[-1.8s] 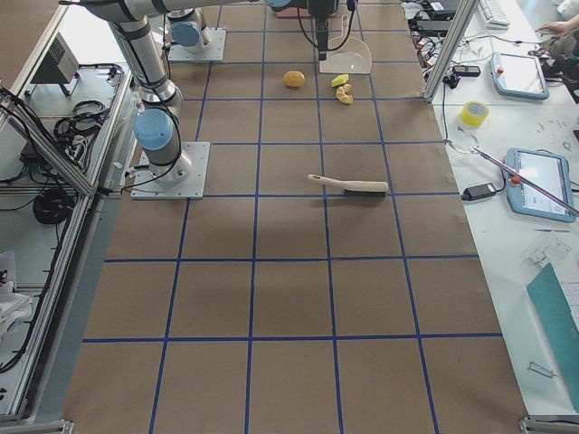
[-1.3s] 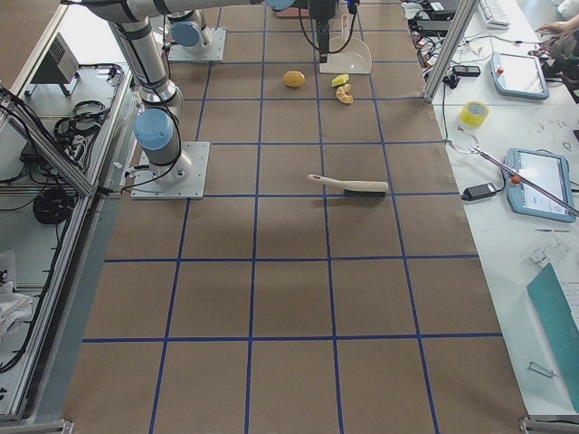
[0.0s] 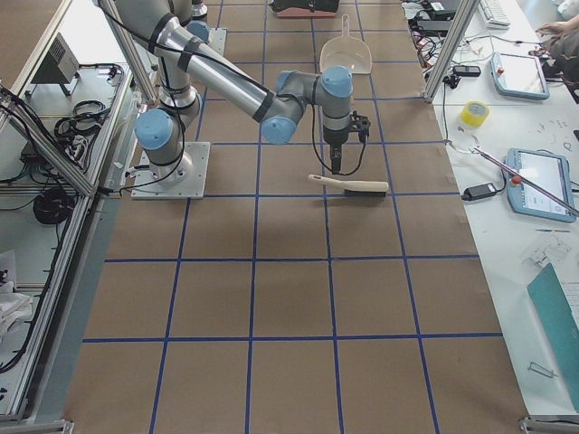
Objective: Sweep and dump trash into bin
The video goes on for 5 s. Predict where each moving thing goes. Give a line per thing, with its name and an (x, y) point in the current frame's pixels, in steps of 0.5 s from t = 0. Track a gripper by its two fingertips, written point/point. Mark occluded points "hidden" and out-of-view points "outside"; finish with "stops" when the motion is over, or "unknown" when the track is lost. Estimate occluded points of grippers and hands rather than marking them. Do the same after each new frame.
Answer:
beige hand brush with black bristles: (355, 186) (355, 186) (355, 186) (355, 186) (356, 185) (358, 183) (360, 171) (361, 142) (355, 126) (348, 115) (340, 103)
robot's left gripper: (324, 7)/(312, 14) (345, 13)/(328, 18) (353, 21)/(335, 24) (352, 26)/(336, 29) (349, 29)/(339, 31) stops
robot's right gripper: (335, 154)/(335, 174) (334, 169)/(335, 189) (327, 173)/(327, 191) (326, 177)/(326, 190) (325, 181)/(325, 190) (327, 182)/(327, 188) (331, 172)/(331, 178) (333, 140)/(333, 146) (325, 109)/(326, 114) (316, 99)/(316, 104) (312, 96)/(312, 100)

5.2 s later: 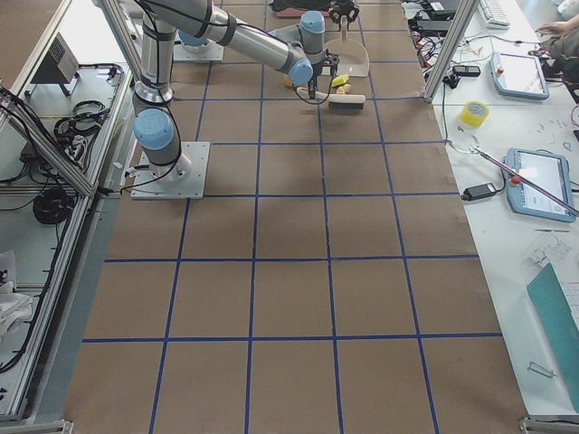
beige hand brush with black bristles: (337, 99) (338, 90) (338, 79) (336, 69) (336, 64) (333, 62) (327, 62) (312, 71) (296, 81) (296, 77) (299, 71)
beige dustpan: (344, 55) (344, 55) (345, 55) (345, 55) (345, 55) (339, 53) (330, 49) (313, 52) (296, 55) stops
round orange bun: (294, 79) (294, 79) (294, 79) (294, 79) (294, 79) (294, 79) (294, 79) (294, 78) (294, 77) (295, 71) (297, 64)
yellow sponge piece: (340, 80) (336, 74) (332, 67) (327, 62) (326, 63) (321, 62) (312, 59) (296, 61) (278, 64) stops
small golden croissant: (344, 92) (342, 83) (340, 73) (337, 65) (337, 64) (332, 61) (323, 58) (307, 61) (290, 66) stops
robot's left gripper: (347, 32)/(340, 32) (347, 32)/(340, 32) (347, 31)/(340, 31) (347, 31)/(340, 31) (347, 31)/(341, 31) (347, 28)/(340, 29) (335, 22)/(328, 23) (308, 26)/(301, 26) (297, 28)/(290, 28) stops
robot's right gripper: (312, 94)/(312, 98) (313, 85)/(312, 89) (313, 74)/(312, 78) (311, 62)/(310, 66) (313, 52)/(312, 57) (313, 52)/(311, 56) (301, 50)/(299, 54) (276, 64)/(275, 68) (270, 74)/(268, 78) (269, 73)/(268, 77) (275, 64)/(273, 68)

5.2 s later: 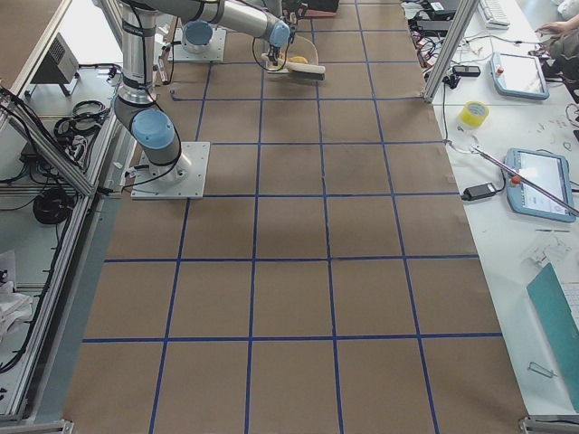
beige hand brush with black bristles: (299, 70) (305, 65) (311, 61) (320, 63) (341, 92) (361, 121) (368, 155) (368, 181) (364, 183) stops
beige dustpan: (293, 54) (293, 54) (293, 53) (295, 48) (303, 28) (311, 7) hidden hidden hidden hidden hidden
yellow sponge piece: (279, 63) (279, 63) (279, 63) (282, 57) (292, 33) (303, 9) hidden hidden hidden hidden hidden
robot's left gripper: (296, 28)/(290, 29) (297, 29)/(290, 29) (297, 29)/(290, 29) (299, 27)/(292, 27) (313, 5)/(306, 6) outside outside outside outside outside outside
robot's right gripper: (276, 61)/(275, 65) (279, 51)/(277, 55) (282, 51)/(281, 55) (292, 51)/(291, 55) (311, 67)/(310, 71) (334, 110)/(335, 115) (342, 160)/(343, 166) (337, 179)/(337, 185) (333, 180)/(333, 186) stops

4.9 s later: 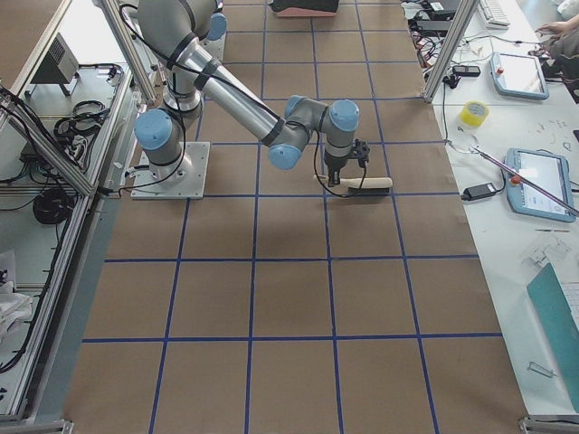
beige dustpan: hidden hidden hidden (352, 27) (345, 47) (345, 50) stops
robot's left gripper: outside outside outside (352, 5)/(346, 6) (346, 26)/(339, 26) (346, 28)/(339, 28) (348, 28)/(341, 28) (348, 29)/(341, 29) (348, 30)/(341, 30) (354, 23)/(337, 25) (339, 3)/(321, 6)
robot's right gripper: (331, 180)/(331, 186) (331, 180)/(331, 187) (331, 178)/(331, 189) (329, 168)/(331, 184) (333, 136)/(337, 157) (334, 102)/(339, 121) (326, 74)/(330, 92) (319, 66)/(323, 84) (319, 62)/(323, 80) stops

